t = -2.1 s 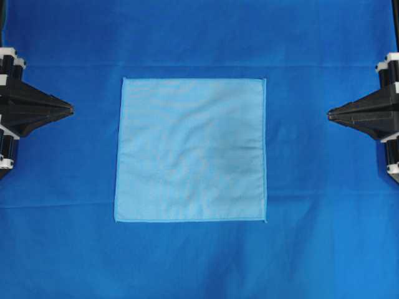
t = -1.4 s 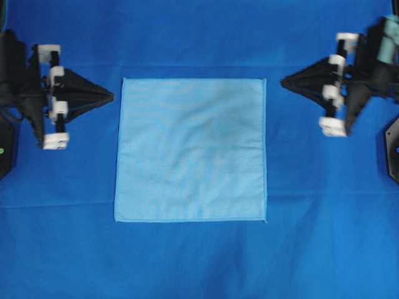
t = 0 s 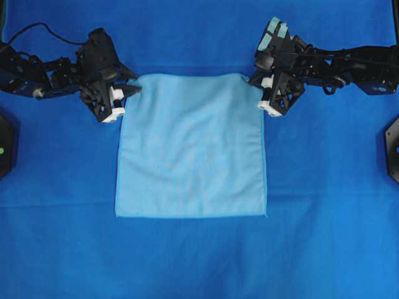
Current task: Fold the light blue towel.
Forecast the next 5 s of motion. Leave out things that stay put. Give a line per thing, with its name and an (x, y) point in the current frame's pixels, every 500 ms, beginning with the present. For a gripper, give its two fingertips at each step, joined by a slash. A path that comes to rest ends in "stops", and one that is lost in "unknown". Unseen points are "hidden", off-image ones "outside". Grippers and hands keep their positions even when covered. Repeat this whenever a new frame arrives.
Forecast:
light blue towel: (192, 146) (191, 148) (190, 141) (190, 157) (190, 173) (189, 176) (189, 178) (189, 179) (189, 178) (190, 178) (192, 175)
robot's left gripper: (131, 75)/(136, 89) (126, 87)/(127, 92) (125, 75)/(126, 80) (127, 117)/(127, 122) (123, 170)/(122, 176) (123, 197)/(122, 203) (125, 193)/(123, 203) (119, 182)/(110, 214) (120, 144)/(118, 175) (125, 139)/(124, 167) (123, 146)/(123, 155)
robot's right gripper: (252, 85)/(257, 74) (253, 83)/(257, 73) (256, 76)/(261, 65) (257, 104)/(261, 93) (257, 166)/(258, 154) (257, 190)/(258, 179) (254, 192)/(256, 177) (253, 213)/(255, 177) (248, 171)/(253, 136) (248, 154)/(257, 123) (252, 147)/(260, 121)

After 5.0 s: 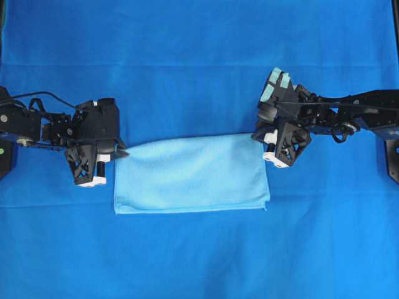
light blue towel: (193, 175) (190, 176) (192, 155) (199, 139) (213, 131) (244, 131) (275, 131) (284, 133) (252, 133) (232, 134) (228, 136)
robot's left gripper: (123, 147)/(123, 154) (120, 150)/(120, 156) (125, 141)/(125, 147) (121, 139)/(120, 146) (169, 191)/(167, 198) (229, 209)/(226, 216) (273, 216)/(271, 223) (301, 204)/(299, 211) (224, 196)/(224, 202) (205, 200)/(204, 206) (199, 187)/(194, 221)
robot's right gripper: (252, 146)/(260, 122) (251, 148)/(254, 138) (252, 144)/(254, 133) (260, 130)/(262, 118) (244, 61)/(249, 50) (214, 37)/(219, 26) (253, 43)/(258, 32) (269, 50)/(275, 40) (217, 51)/(222, 41) (208, 59)/(213, 49) (202, 72)/(214, 39)

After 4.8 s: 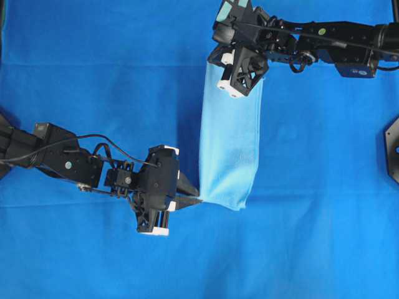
light blue towel: (231, 135) (224, 136) (221, 138) (221, 138) (221, 138) (221, 138) (221, 138) (220, 138) (214, 122) (209, 113) (207, 121)
robot's left gripper: (201, 198)/(200, 206) (192, 182)/(186, 220) (166, 137)/(162, 178) (131, 114)/(129, 154) (134, 111)/(132, 152) (179, 69)/(185, 105) (195, 57)/(204, 89) (201, 74)/(203, 82) (196, 64)/(198, 69) (190, 45)/(192, 51) (181, 73)/(183, 79)
robot's right gripper: (207, 60)/(212, 49) (203, 71)/(213, 40) (237, 82)/(246, 50) (267, 144)/(269, 108) (266, 142)/(268, 107) (254, 82)/(266, 52) (247, 87)/(260, 61) (251, 84)/(256, 74) (247, 69)/(253, 59) (245, 54)/(250, 44) (240, 76)/(244, 64)

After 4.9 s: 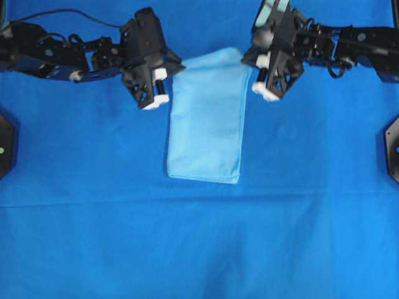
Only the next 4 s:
light blue towel: (207, 118) (206, 133) (205, 146) stops
robot's left gripper: (185, 62)/(187, 68) (176, 125)/(175, 132) (175, 146)/(175, 153) (177, 145)/(176, 154) (175, 138)/(171, 174) (136, 126)/(130, 166) (67, 110)/(59, 155) (50, 104)/(45, 146) (52, 101)/(49, 142)
robot's right gripper: (241, 63)/(246, 52) (237, 119)/(240, 106) (240, 135)/(242, 123) (236, 140)/(240, 123) (235, 165)/(239, 131) (255, 158)/(257, 118) (317, 129)/(318, 85) (340, 126)/(345, 87) (335, 131)/(339, 94)

